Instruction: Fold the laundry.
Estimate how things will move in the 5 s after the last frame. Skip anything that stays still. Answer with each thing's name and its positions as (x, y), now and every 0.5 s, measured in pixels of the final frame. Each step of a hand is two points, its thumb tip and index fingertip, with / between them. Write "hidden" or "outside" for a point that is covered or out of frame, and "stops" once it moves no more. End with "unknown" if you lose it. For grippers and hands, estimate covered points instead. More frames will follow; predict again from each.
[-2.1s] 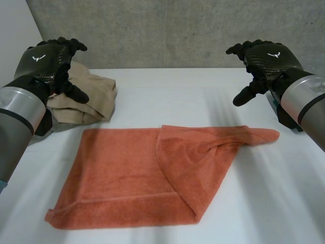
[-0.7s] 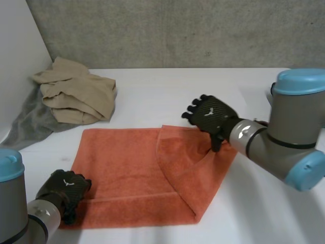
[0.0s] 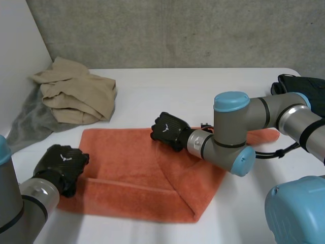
orange towel: (147, 170) (152, 159) (165, 162) (154, 69) (127, 60) (105, 75) (98, 86) (84, 84) (116, 94) (168, 101) (176, 81)
left robot hand: (74, 184)/(87, 160) (61, 152)/(68, 129) (84, 143)/(90, 123) (49, 42)/(49, 24) (41, 15)/(44, 3) (40, 9)/(47, 1) outside outside outside (33, 63)/(36, 45) (58, 64)/(61, 46)
right robot hand: (165, 143)/(153, 135) (212, 117)/(198, 105) (267, 142)/(254, 130) (289, 34)/(282, 25) (240, 66)/(234, 41) (177, 126)/(173, 87) (170, 154)/(167, 120) (179, 155)/(177, 128) (234, 98)/(231, 82) (307, 51)/(297, 35) (283, 67)/(274, 48)

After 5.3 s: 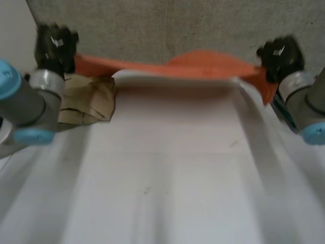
orange towel: (180, 69) (178, 53) (175, 38) (173, 23) (177, 134) (184, 146) (180, 82) (182, 117) (187, 139) (191, 73) (185, 123)
left robot hand: (73, 65)/(76, 47) (62, 53)/(65, 35) (52, 40)/(54, 22) (42, 28)/(43, 10) (70, 151)/(77, 134) (62, 152)/(71, 134) (54, 86)/(59, 67) (49, 139)/(58, 120) (59, 138)/(67, 120) (48, 58)/(52, 40) (51, 130)/(59, 109)
right robot hand: (268, 76)/(260, 56) (280, 61)/(273, 40) (291, 46)/(285, 25) (303, 30)/(298, 9) (290, 140)/(279, 125) (309, 139)/(296, 125) (304, 76)/(296, 58) (315, 115)/(306, 98) (319, 122)/(310, 106) outside (323, 113)/(313, 98)

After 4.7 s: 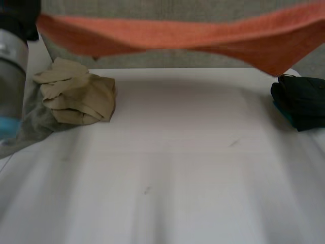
orange towel: (193, 37) (189, 134) (198, 147) (202, 141) (207, 142) (211, 143) (212, 143) (214, 143) (216, 143) (189, 145) (168, 147)
left robot hand: (37, 29)/(39, 11) (58, 137)/(67, 118) (85, 130)/(93, 112) (105, 106)/(113, 82) (97, 116)/(109, 80) (89, 126)/(104, 78) (90, 128)/(104, 79) (90, 130)/(103, 80) (91, 132)/(103, 81) (86, 120)/(96, 65) (95, 117)/(106, 62)
right robot hand: outside (323, 124)/(312, 110) (311, 127)/(304, 110) (295, 107)/(292, 81) outside outside outside outside outside outside (170, 157)/(143, 120)

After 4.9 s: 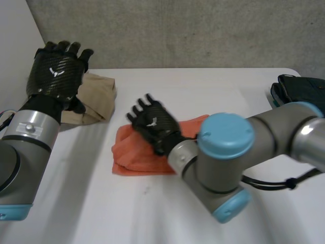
orange towel: (168, 147) (169, 146) (173, 146) (173, 149) (172, 153) (170, 154) (170, 154) (190, 128) (241, 65) (305, 75) (322, 65)
left robot hand: (82, 110)/(90, 52) (150, 144)/(166, 103) (120, 139)/(132, 102) (117, 131)/(131, 81) (157, 142)/(168, 92) (145, 165)/(156, 121) (157, 131)/(180, 83) (172, 124)/(204, 72) (168, 102)/(198, 45) (168, 103)/(197, 47) (172, 109)/(202, 53)
right robot hand: (158, 152)/(128, 116) (216, 175)/(200, 138) (235, 161)/(224, 140) (181, 147)/(167, 119) (201, 149)/(189, 103) (191, 168)/(175, 129) (190, 174)/(170, 130) (204, 156)/(186, 117) (257, 77)/(248, 48) outside outside

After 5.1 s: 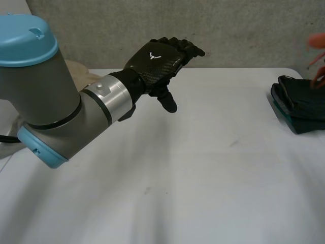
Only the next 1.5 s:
orange towel: (322, 60) (314, 89) stops
left robot hand: (173, 110)/(203, 54) (178, 118)/(209, 64) (134, 114)/(154, 73) (89, 109)/(98, 83)

